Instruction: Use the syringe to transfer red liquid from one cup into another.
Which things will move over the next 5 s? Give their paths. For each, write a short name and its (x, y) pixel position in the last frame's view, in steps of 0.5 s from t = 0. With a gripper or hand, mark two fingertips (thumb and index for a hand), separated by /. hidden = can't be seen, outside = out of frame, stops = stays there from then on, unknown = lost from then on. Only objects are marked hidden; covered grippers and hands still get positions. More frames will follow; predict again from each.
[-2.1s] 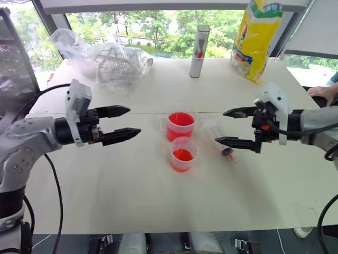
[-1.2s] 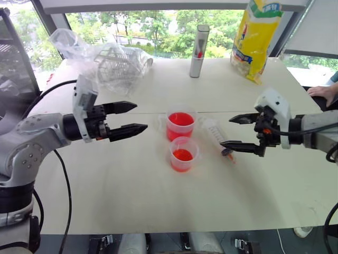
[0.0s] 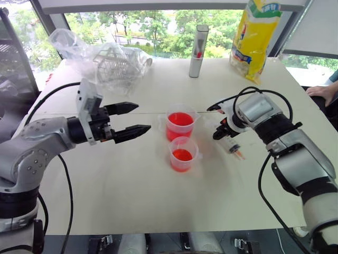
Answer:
clear plastic syringe: (223, 137) (223, 107) (206, 65) (180, 74) (180, 86) (180, 98) (180, 97) (178, 101) stops
left gripper: (139, 106)/(151, 126) (141, 98)/(153, 119) (144, 79)/(155, 100) (152, 64)/(160, 86) (160, 63)/(168, 84) (169, 61)/(176, 83) (165, 59)/(173, 80) (167, 57)/(175, 78) (181, 68)/(184, 79) (184, 74)/(185, 78) (185, 75)/(185, 77)
right gripper: (222, 129)/(213, 138) (220, 103)/(212, 109) (206, 65)/(195, 69) (186, 72)/(169, 79) (185, 83)/(169, 90) (184, 94)/(170, 101) (184, 93)/(170, 99) (182, 96)/(168, 103) (182, 98)/(168, 107) (184, 98)/(170, 106) (184, 97)/(171, 105)
human hand: (326, 106)/(308, 95) (326, 106)/(308, 95) outside (327, 109)/(310, 96) (327, 113)/(312, 97) (327, 117)/(313, 98) (329, 120)/(317, 103) (331, 121)/(316, 102) (332, 119)/(314, 100) (330, 115)/(312, 97) (329, 114)/(311, 96)

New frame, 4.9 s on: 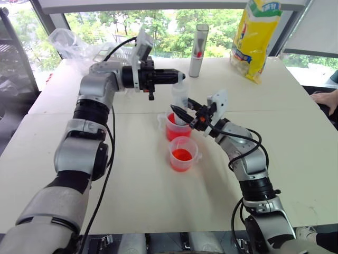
clear plastic syringe: (180, 102) (180, 101) (180, 99) (180, 98) (180, 98) (179, 97) (176, 94) (179, 81) (182, 65) (183, 82) (184, 100)
left gripper: (185, 75)/(185, 77) (185, 72)/(185, 75) (184, 70)/(185, 72) (185, 68)/(185, 70) (185, 67)/(185, 69) (182, 63)/(184, 68) (170, 48)/(179, 64) (156, 56)/(165, 72) (146, 64)/(156, 80) (158, 59)/(165, 75) (170, 53)/(174, 70)
right gripper: (184, 97)/(171, 105) (184, 97)/(171, 105) (184, 97)/(171, 105) (184, 98)/(171, 105) (184, 98)/(171, 105) (184, 97)/(170, 105) (180, 94)/(167, 103) (182, 84)/(167, 95) (185, 71)/(168, 86) (185, 86)/(170, 100) (186, 101)/(172, 114)

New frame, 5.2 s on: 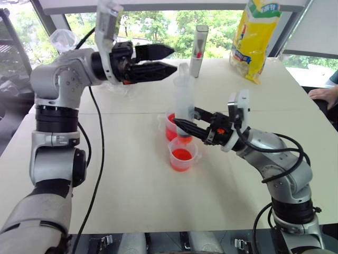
clear plastic syringe: (184, 107) (185, 108) (186, 108) (185, 111) (184, 113) (185, 111) (187, 106) (206, 79) (223, 95) (225, 127) (225, 134)
left gripper: (175, 51)/(177, 68) (186, 58)/(187, 72) (192, 68)/(193, 74) (192, 76)/(192, 79) (191, 80)/(192, 83) (187, 75)/(188, 86) (160, 83)/(161, 103) (142, 105)/(143, 126) (145, 114)/(146, 137) (145, 114)/(147, 138) (142, 113)/(145, 137)
right gripper: (186, 107)/(173, 120) (187, 108)/(173, 120) (187, 108)/(174, 120) (186, 109)/(173, 120) (185, 109)/(172, 121) (186, 107)/(173, 119) (189, 101)/(174, 113) (206, 75)/(192, 86) (221, 90)/(211, 97) (222, 120)/(213, 127) (229, 112)/(216, 124)

